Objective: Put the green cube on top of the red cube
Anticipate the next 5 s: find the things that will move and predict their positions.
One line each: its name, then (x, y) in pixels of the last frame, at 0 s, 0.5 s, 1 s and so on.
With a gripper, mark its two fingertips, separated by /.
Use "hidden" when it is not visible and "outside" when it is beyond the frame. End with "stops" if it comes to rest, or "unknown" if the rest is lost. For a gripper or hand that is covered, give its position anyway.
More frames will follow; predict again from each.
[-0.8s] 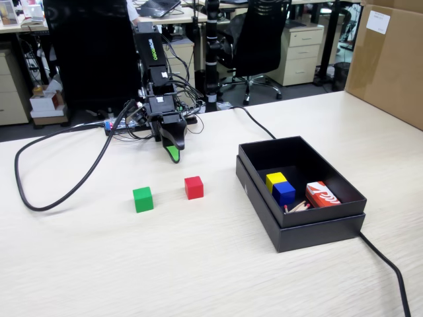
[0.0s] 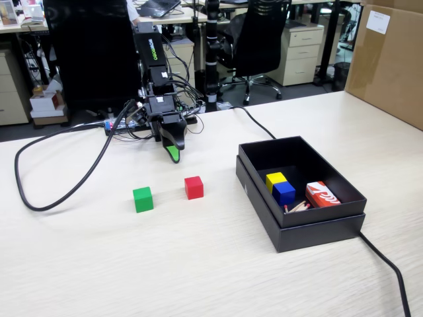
green cube: (143, 199) (143, 199) (143, 199) (143, 199) (143, 199) (143, 199) (143, 199) (146, 196) (164, 178) (182, 161) (193, 155)
black robot gripper: (181, 149)/(176, 162) (181, 149)/(176, 162) (181, 150)/(176, 162) (175, 148)/(170, 155) (162, 154)/(154, 150) (150, 179)/(142, 170) (144, 207)/(141, 194) (148, 212)/(145, 197) (165, 192)/(162, 179) (182, 173)/(179, 162) (192, 167)/(189, 157)

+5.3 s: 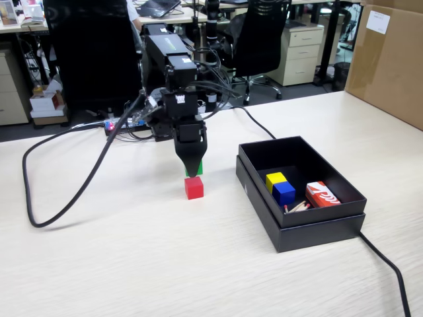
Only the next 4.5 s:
green cube: (193, 164) (193, 169) (194, 173) stops
black robot gripper: (192, 176)/(190, 164) (193, 182)/(190, 170) (193, 185)/(191, 173) (195, 189)/(191, 175) (194, 177)/(188, 165) (186, 146)/(179, 144) (181, 141)/(175, 143) (182, 155)/(178, 158) (183, 150)/(179, 162) (184, 149)/(180, 162)

